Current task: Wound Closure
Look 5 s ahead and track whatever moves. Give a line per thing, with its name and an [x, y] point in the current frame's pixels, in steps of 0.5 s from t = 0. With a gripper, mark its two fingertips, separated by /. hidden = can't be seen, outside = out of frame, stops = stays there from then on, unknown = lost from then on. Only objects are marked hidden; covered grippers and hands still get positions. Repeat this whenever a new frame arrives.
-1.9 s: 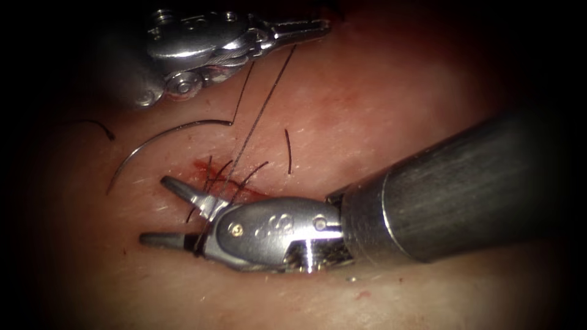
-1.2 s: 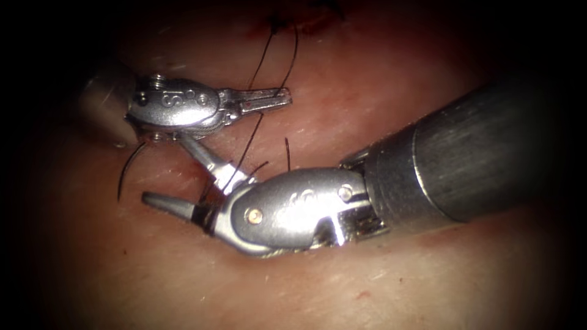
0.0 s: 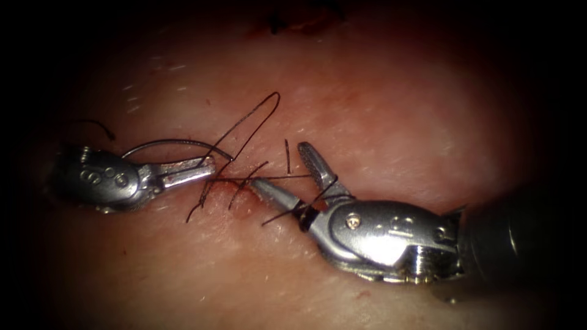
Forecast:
curved suture needle: [167, 152] [166, 152] [165, 152] [165, 152] [162, 144] [176, 122] [221, 77] [271, 27] [270, 26] [270, 29] [272, 42]
black suture thread: [261, 165] [263, 164] [264, 163] [264, 163] [258, 143] [273, 119] [289, 120] [303, 126] [305, 130] [289, 141] [281, 154]
left gripper: [213, 160]/[216, 171] [219, 162]/[221, 173] [224, 164]/[227, 175] [226, 164]/[228, 175] [238, 83]/[241, 92] outside outside outside outside outside outside
right gripper: [250, 182]/[302, 143] [255, 171]/[301, 138] [259, 160]/[300, 132] [262, 158]/[280, 145] [268, 175]/[276, 168] [258, 205]/[265, 199] [239, 228]/[246, 221] [218, 248]/[227, 240] [216, 251]/[225, 244] [188, 312]/[233, 264] [188, 329]/[216, 293]

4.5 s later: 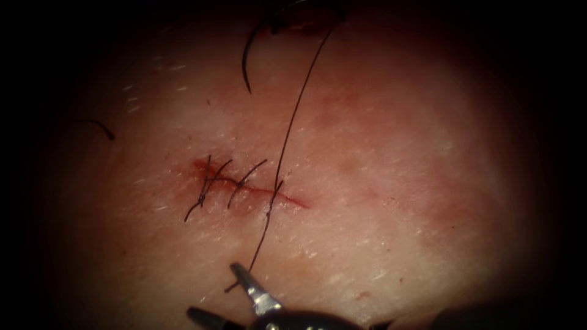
curved suture needle: [270, 29] [272, 42] [263, 59] [225, 93] [206, 133] [205, 126] [214, 118] [224, 115] [246, 132] [267, 147] [264, 143]
black suture thread: [289, 141] [281, 154] [268, 149] [243, 138] [197, 154] [191, 147] [191, 185] [195, 213] [217, 195] [239, 178] [261, 169]
left gripper: outside outside outside outside [98, 96]/[98, 113] outside outside [157, 281]/[163, 298] [196, 205]/[200, 218] [236, 134]/[238, 143] [266, 145]/[269, 156]
right gripper: [188, 312]/[233, 264] [188, 329]/[216, 293] [216, 231]/[248, 173] [224, 204]/[249, 150] [227, 192]/[252, 139] [146, 207]/[167, 151] [161, 164]/[187, 111] [173, 137]/[202, 85] [178, 177]/[194, 122] [184, 216]/[188, 158] [217, 241]/[206, 188]

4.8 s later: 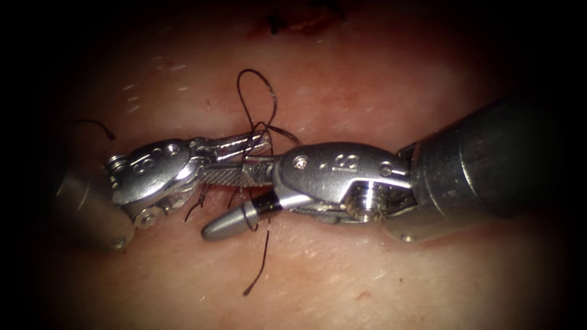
curved suture needle: [273, 138] [250, 151] [238, 156] [234, 154] [231, 152] [229, 153] [207, 163] [199, 171] [195, 185] stops
black suture thread: [256, 167] [270, 172] [274, 193] [267, 205] [259, 209] [241, 215] [227, 226] [210, 240] [204, 244] [210, 247] [234, 236]
left gripper: [268, 135]/[271, 145] [264, 162]/[267, 173] [243, 179]/[247, 190] [227, 189]/[231, 199] [219, 194]/[222, 204] [200, 211]/[204, 222] [145, 266]/[147, 276] outside outside outside outside
right gripper: [202, 234]/[201, 174] [239, 252]/[214, 208] [273, 289]/[234, 253] [269, 303]/[229, 269] [257, 300]/[234, 279] [243, 271]/[236, 262] [287, 185]/[281, 176] [315, 147]/[310, 139] [312, 138]/[309, 129] [308, 142]/[304, 133] [358, 124]/[364, 82]

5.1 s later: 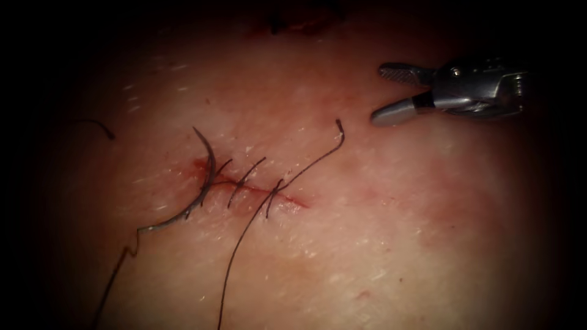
curved suture needle: [192, 188] [198, 158] [225, 142] [232, 142] [236, 143] [254, 136] [251, 143] [245, 148] stops
black suture thread: [240, 234] [271, 174] [290, 151] [316, 138] [321, 135] [321, 126] [320, 138] [323, 158] [323, 169] stops
left gripper: outside [244, 100]/[251, 125] [306, 34]/[315, 54] [305, 45]/[310, 60] [315, 49]/[319, 63] [307, 82]/[312, 93] [285, 123]/[288, 133] [273, 157]/[276, 169] [274, 171]/[278, 183] [278, 170]/[281, 183] [282, 173]/[285, 186]
right gripper: [371, 119]/[379, 70] [369, 116]/[387, 60] [227, 191]/[252, 130] [242, 201]/[266, 137] [228, 219]/[259, 154] [215, 198]/[252, 132] [229, 173]/[279, 118] [271, 179]/[327, 144] [295, 184]/[338, 169] [317, 181]/[346, 176] [334, 168]/[359, 167]

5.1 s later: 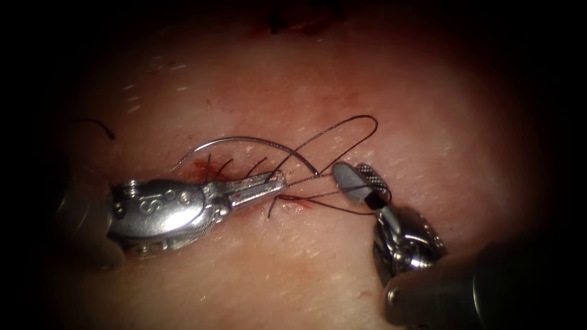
curved suture needle: [242, 149] [240, 149] [238, 147] [237, 146] [238, 139] [238, 128] [238, 116] [240, 107] [242, 99] [250, 95] [262, 94]
black suture thread: [327, 171] [327, 169] [309, 143] [295, 138] [290, 141] [290, 140] [289, 138] [289, 142] [288, 150] [286, 154] [284, 155]
left gripper: [283, 173]/[286, 187] [282, 165]/[285, 178] [287, 116]/[291, 127] [305, 68]/[308, 77] outside outside outside outside outside outside outside
right gripper: [337, 164]/[360, 164] [344, 173]/[352, 171] [292, 189]/[301, 185] [257, 206]/[266, 202] [245, 226]/[254, 221] [242, 246]/[251, 240] [238, 266]/[248, 259] [229, 281]/[250, 265] [216, 293]/[256, 262] [227, 269]/[272, 232] [254, 222]/[295, 183]

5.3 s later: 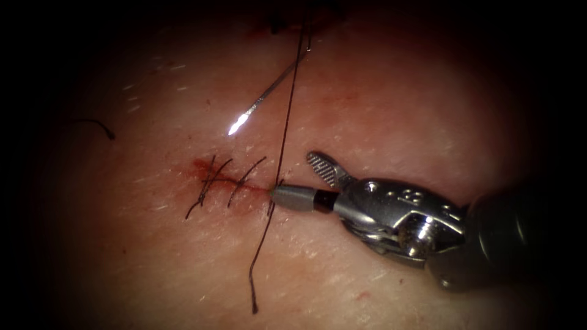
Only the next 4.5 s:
curved suture needle: [269, 93] [270, 94] [270, 98] [282, 93] [285, 91] [271, 79] [227, 78] [190, 110] [184, 142] [187, 164]
black suture thread: [283, 156] [284, 156] [284, 156] [280, 151] [291, 154] [242, 98] [153, 82] [101, 136] [89, 194] [88, 245]
right gripper: [271, 193]/[309, 153] [235, 174]/[275, 136] [221, 162]/[263, 124] [210, 160]/[251, 122] [234, 143]/[252, 125] [262, 171]/[287, 141] [282, 205]/[319, 159] [296, 214]/[333, 167] [300, 219]/[337, 172] [297, 225]/[334, 177]

